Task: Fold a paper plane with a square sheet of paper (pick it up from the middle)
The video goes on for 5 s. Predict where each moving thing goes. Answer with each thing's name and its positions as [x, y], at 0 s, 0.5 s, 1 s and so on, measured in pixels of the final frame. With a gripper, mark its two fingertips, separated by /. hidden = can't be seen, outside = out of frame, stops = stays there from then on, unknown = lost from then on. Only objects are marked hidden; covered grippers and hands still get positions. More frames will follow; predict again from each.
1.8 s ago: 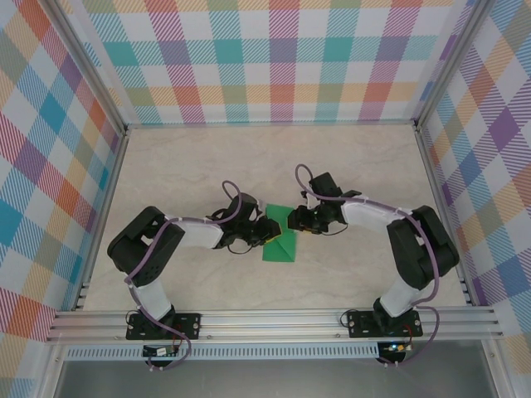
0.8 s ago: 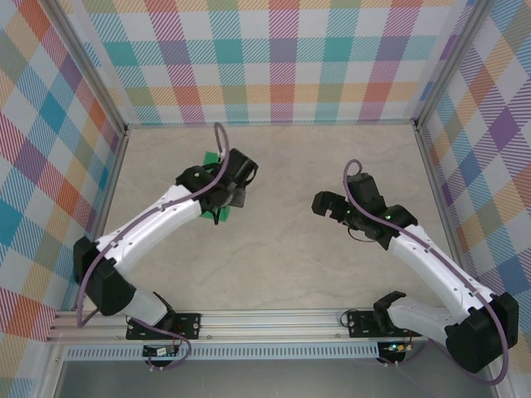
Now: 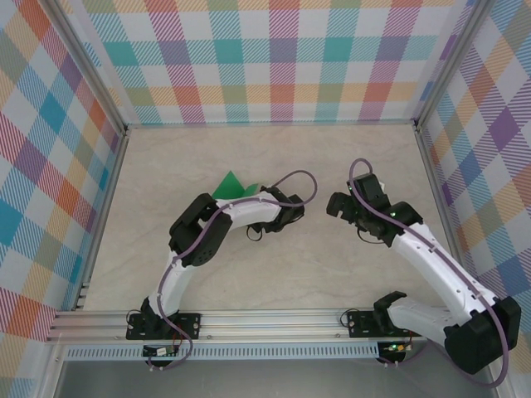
green folded paper: [239, 192] [242, 203] [244, 213] [245, 216] [245, 216] [251, 220] [259, 225] [265, 229] stops
robot's left gripper: [237, 209]/[238, 210] [244, 213]/[247, 216] [252, 208]/[275, 215] [202, 216]/[230, 205] [174, 235]/[198, 215] [174, 236]/[197, 216] [186, 234]/[209, 215] [232, 227]/[249, 217] [256, 226]/[262, 223] [262, 227]/[265, 226] [260, 232]/[261, 232]
robot's right gripper: [336, 204]/[366, 215] [334, 200]/[364, 210] [327, 199]/[356, 210] [271, 198]/[288, 203] [217, 219]/[230, 221] [224, 232]/[237, 230] [248, 248]/[262, 243] [279, 228]/[304, 234] [285, 226]/[308, 236] [283, 228]/[306, 239] [280, 230]/[302, 242]

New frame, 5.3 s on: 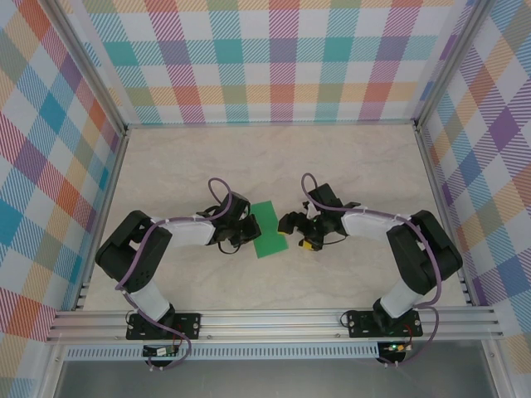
robot's left gripper: [258, 234]/[258, 234] [258, 234]/[258, 234] [258, 234]/[258, 234] [258, 234]/[258, 234] [258, 234]/[258, 234] [258, 234]/[258, 234] [256, 235]/[256, 235] [251, 222]/[251, 222] [250, 232]/[250, 232] [255, 228]/[255, 228] [259, 237]/[259, 237]
robot's right gripper: [279, 233]/[298, 244] [277, 235]/[289, 242] [272, 239]/[285, 246] [272, 243]/[283, 249] [275, 238]/[283, 244] [281, 244]/[282, 245] [274, 233]/[274, 233] [267, 235]/[267, 235] [276, 246]/[276, 246] stops

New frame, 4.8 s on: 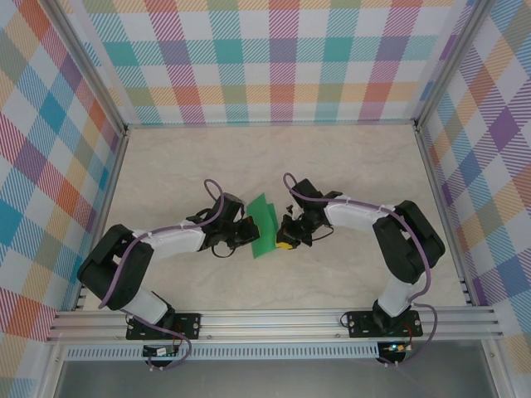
robot's left gripper: [258, 235]/[258, 235] [260, 241]/[260, 241] [260, 241]/[260, 241] [260, 241]/[260, 241] [260, 241]/[260, 241] [260, 240]/[260, 240] [256, 227]/[256, 227] [251, 233]/[251, 233] [251, 233]/[251, 233] [249, 233]/[249, 233] [246, 225]/[246, 225]
robot's right gripper: [277, 246]/[277, 246] [276, 244]/[277, 244] [271, 237]/[272, 238] [272, 241]/[279, 245] [276, 241]/[277, 241] [273, 239]/[273, 239] [269, 240]/[269, 240] [264, 235]/[264, 236] [261, 234]/[261, 234] stops

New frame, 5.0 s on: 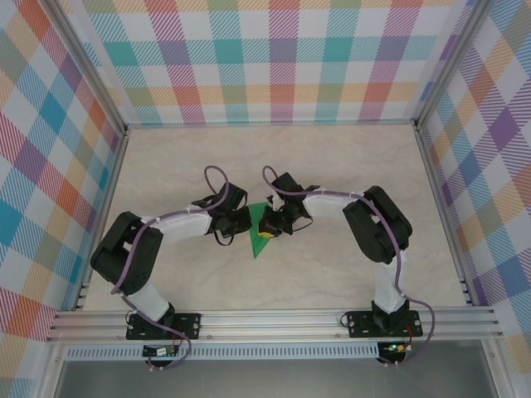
robot's left gripper: [246, 225]/[246, 225] [251, 223]/[251, 223] [251, 225]/[251, 225] [251, 225]/[251, 225] [249, 225]/[249, 225] [236, 222]/[236, 222] [246, 227]/[246, 227] [252, 234]/[252, 234] [253, 233]/[253, 233] [251, 229]/[251, 229] [252, 233]/[252, 233]

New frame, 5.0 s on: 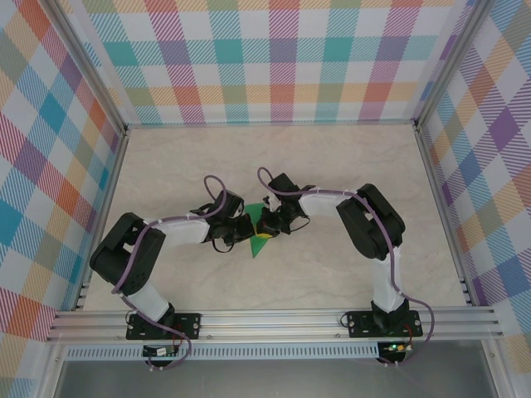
robot's left gripper: [252, 233]/[252, 233] [251, 234]/[251, 234] [250, 233]/[250, 233] [249, 234]/[249, 234] [249, 233]/[249, 233] [249, 233]/[249, 233] [250, 231]/[250, 231] [250, 231]/[250, 231] [243, 228]/[243, 228] [234, 243]/[234, 243] [243, 239]/[243, 239]
robot's right gripper: [258, 236]/[258, 236] [263, 234]/[263, 234] [265, 234]/[265, 234] [266, 232]/[266, 232] [272, 227]/[272, 227] [271, 221]/[271, 221] [268, 225]/[268, 225] [263, 229]/[263, 229] [260, 236]/[260, 236] [254, 237]/[254, 237] [253, 237]/[253, 237]

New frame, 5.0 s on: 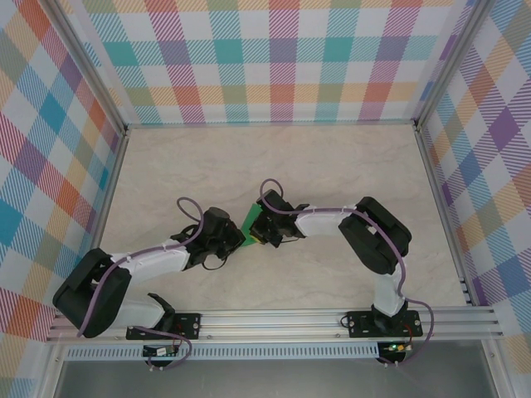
robot's left gripper: [243, 239]/[243, 239] [242, 242]/[242, 242] [239, 244]/[239, 244] [238, 244]/[238, 244] [238, 244]/[238, 244] [240, 240]/[240, 240] [240, 240]/[240, 240] [230, 243]/[230, 243] [231, 238]/[231, 238] [241, 242]/[241, 242] [240, 236]/[240, 236]

